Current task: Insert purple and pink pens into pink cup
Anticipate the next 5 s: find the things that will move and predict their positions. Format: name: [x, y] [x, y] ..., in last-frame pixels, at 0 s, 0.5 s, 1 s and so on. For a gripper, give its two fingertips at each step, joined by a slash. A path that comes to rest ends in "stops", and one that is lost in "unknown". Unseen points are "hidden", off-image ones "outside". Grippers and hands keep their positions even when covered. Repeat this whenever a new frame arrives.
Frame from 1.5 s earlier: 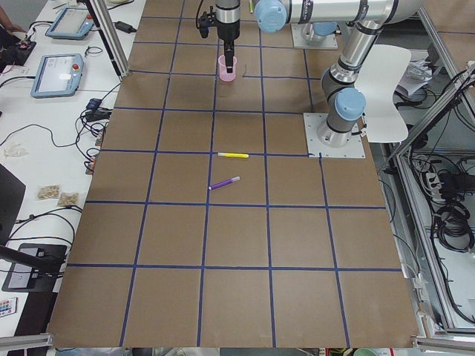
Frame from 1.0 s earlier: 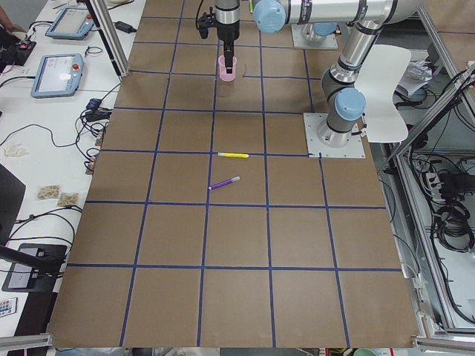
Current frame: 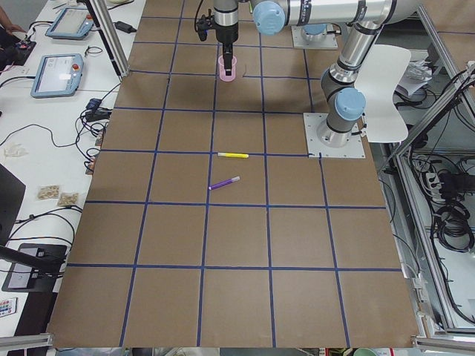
purple pen: [224, 183] [224, 183] [224, 183] [224, 183] [224, 183] [224, 183] [224, 183] [224, 183] [224, 183] [222, 179] [217, 170]
pink pen: hidden hidden [228, 10] [228, 10] [228, 10] [228, 10] hidden hidden [217, 17] [224, 36] [225, 42]
left gripper: [229, 76]/[228, 70] [226, 111]/[226, 105] [224, 147]/[224, 140] [222, 170]/[221, 163] [221, 187]/[218, 180] [219, 193]/[215, 186] [217, 196]/[213, 188] [215, 196]/[212, 188] [214, 192]/[212, 188] [211, 187]/[210, 183] [204, 177]/[204, 173]
right gripper: outside outside [220, 7]/[222, 4] [221, 10]/[223, 6] [221, 12]/[223, 8] [222, 11]/[223, 8] outside outside [211, 16]/[212, 13] [218, 35]/[220, 31] [220, 40]/[222, 37]

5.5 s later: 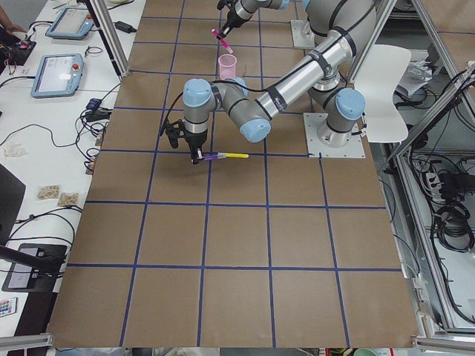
purple pen: [211, 157] [209, 155] [207, 153] [206, 150] [205, 148] [201, 142] [194, 130] [190, 104] [194, 81] [204, 63] [214, 57]
pink pen: [222, 42] [221, 45] [220, 49] [220, 53] [221, 57] [225, 62] hidden hidden hidden [226, 64] [226, 64]
left gripper: [196, 163]/[197, 159] [194, 160]/[195, 156] [193, 158]/[194, 153] [192, 155]/[193, 151] [190, 151]/[192, 147] [186, 145]/[187, 141] [180, 132]/[181, 128] [176, 105]/[177, 101] [181, 81]/[183, 77] [192, 63]/[193, 59] [202, 56]/[203, 52]
right gripper: [218, 39]/[220, 35] [217, 43]/[219, 39] [216, 47]/[218, 43] [216, 50]/[218, 47] [217, 54]/[218, 50] [216, 58]/[218, 52] [214, 41]/[217, 36] outside outside outside outside

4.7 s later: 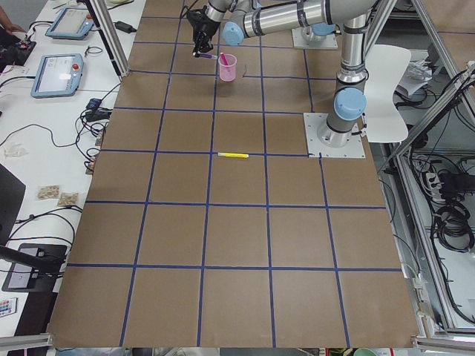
purple pen: [208, 56] [218, 57] [222, 60] [225, 62] [226, 62] [226, 62] [227, 64] stops
left gripper: [196, 56]/[197, 53] [205, 55]/[207, 51] [210, 57]/[211, 54] [213, 59]/[215, 56] [215, 60]/[216, 55] [215, 61]/[216, 56] [211, 65]/[213, 60] [208, 69]/[209, 64] [207, 72]/[208, 67] [212, 71]/[212, 66] [215, 71]/[215, 66]

